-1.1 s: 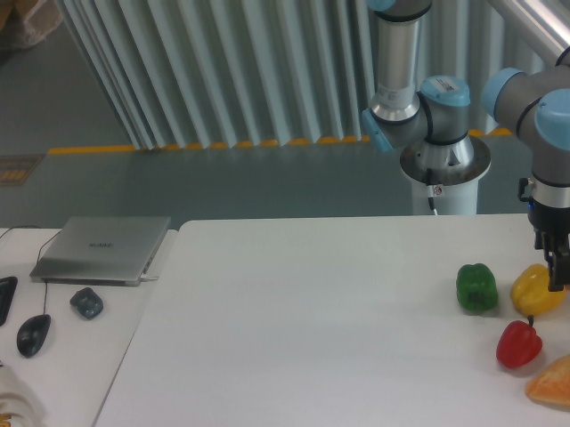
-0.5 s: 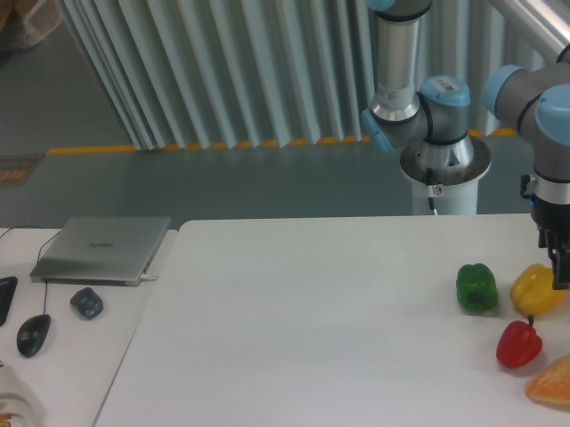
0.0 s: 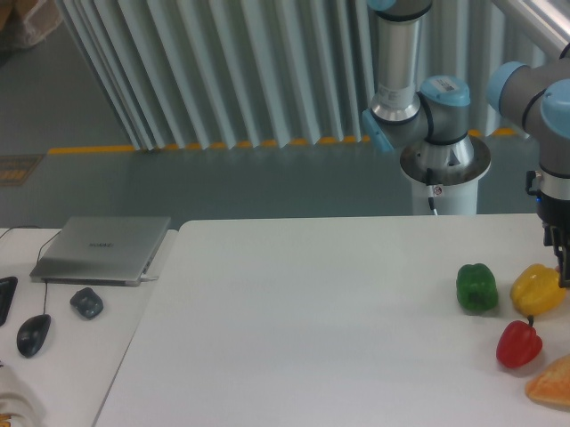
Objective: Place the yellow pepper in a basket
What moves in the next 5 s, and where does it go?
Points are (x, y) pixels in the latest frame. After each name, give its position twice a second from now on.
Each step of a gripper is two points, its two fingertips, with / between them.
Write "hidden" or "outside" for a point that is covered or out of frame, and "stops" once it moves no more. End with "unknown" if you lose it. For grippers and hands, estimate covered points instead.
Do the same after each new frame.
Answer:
gripper: (564, 285)/(549, 246) outside/(548, 240) (567, 272)/(541, 236) (567, 277)/(535, 242) outside/(529, 264) outside/(523, 277) (555, 294)/(512, 269) (561, 299)/(518, 273) (555, 300)/(532, 285) (558, 285)/(539, 273) outside

